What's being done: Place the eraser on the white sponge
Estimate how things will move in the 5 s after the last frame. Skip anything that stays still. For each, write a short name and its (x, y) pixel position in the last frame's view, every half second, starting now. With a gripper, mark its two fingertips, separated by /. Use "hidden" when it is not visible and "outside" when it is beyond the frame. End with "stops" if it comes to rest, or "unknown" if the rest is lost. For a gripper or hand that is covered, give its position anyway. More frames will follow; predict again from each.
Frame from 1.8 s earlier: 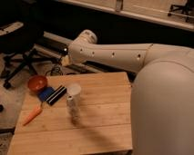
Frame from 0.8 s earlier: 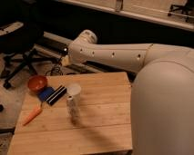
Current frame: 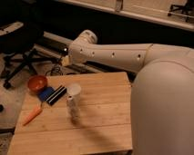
robot's right gripper: (63, 64)/(83, 59) (63, 64)/(83, 59) (52, 64)/(70, 51) (40, 71)/(51, 49) (34, 81)/(32, 56) (40, 74)/(35, 52) (50, 67)/(50, 47) (57, 73)/(57, 54) (58, 74)/(59, 56) (55, 78)/(54, 60) (53, 97)/(47, 81)

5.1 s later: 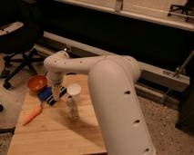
black eraser with white stripes: (56, 96) (57, 96) (57, 96) (57, 96) (57, 96) (57, 96) (56, 96) (54, 94) (53, 93) (51, 93) (49, 92)
robot's right gripper: (54, 99)/(48, 83) (56, 100)/(49, 84) (55, 105)/(46, 90) (59, 98)/(52, 83) (60, 100)/(53, 85) (59, 98)/(54, 89) (57, 95)/(56, 93) (55, 89)/(55, 88) (54, 89)/(53, 88) (52, 88)/(51, 88) (49, 88)/(48, 87)

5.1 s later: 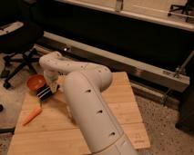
black eraser with white stripes: (48, 92) (45, 91) (42, 90) (43, 89) (46, 91) (44, 93) (43, 93) (43, 93) (43, 93) stops
red bowl: (37, 83) (35, 82) (32, 81) (31, 81) stops
robot's right gripper: (48, 88)/(48, 87) (47, 87)/(47, 86) (41, 86)/(40, 85) (43, 86)/(42, 85) (47, 88)/(46, 87) (44, 90)/(44, 89) (43, 89)/(43, 89) (45, 93)/(41, 86) (47, 96)/(39, 82) (48, 96)/(39, 83) (52, 95)/(43, 82)

